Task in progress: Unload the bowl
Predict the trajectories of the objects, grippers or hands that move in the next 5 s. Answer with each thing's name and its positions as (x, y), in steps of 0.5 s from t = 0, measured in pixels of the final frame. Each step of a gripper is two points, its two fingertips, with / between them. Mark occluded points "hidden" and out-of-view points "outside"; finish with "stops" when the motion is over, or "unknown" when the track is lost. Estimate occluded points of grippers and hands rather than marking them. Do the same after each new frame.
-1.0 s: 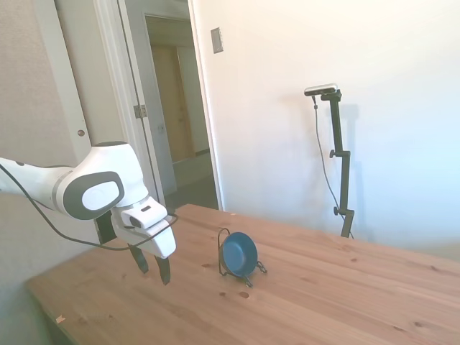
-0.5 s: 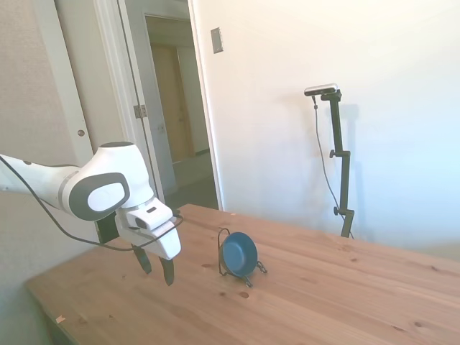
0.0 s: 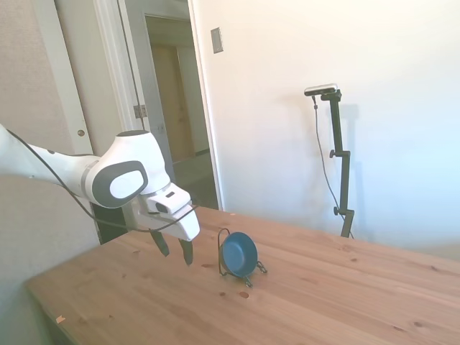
blue bowl: (239, 254) (239, 254) (239, 254) (239, 254) (239, 254) (239, 254) (239, 254) (239, 255) (240, 252) (241, 246) (221, 249)
gripper: (189, 261)/(168, 253) (217, 246)/(193, 238) (237, 249)/(212, 240) (237, 246)/(211, 238) (238, 252)/(212, 243) (234, 255)/(208, 246) (231, 254)/(210, 246) (225, 251)/(215, 247) (222, 252)/(221, 252) (228, 245)/(228, 245) (200, 242)/(200, 242)

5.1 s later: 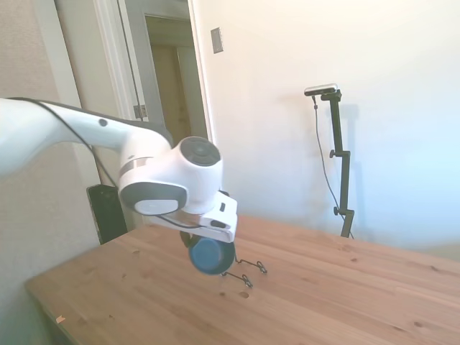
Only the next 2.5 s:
blue bowl: (211, 252) (181, 286) (180, 297) (186, 295) (180, 295) (176, 294)
gripper: (188, 247)/(188, 247) (154, 282)/(154, 282) (162, 294)/(162, 294) (170, 290)/(168, 289) (175, 290)/(163, 289) (181, 291)/(159, 289)

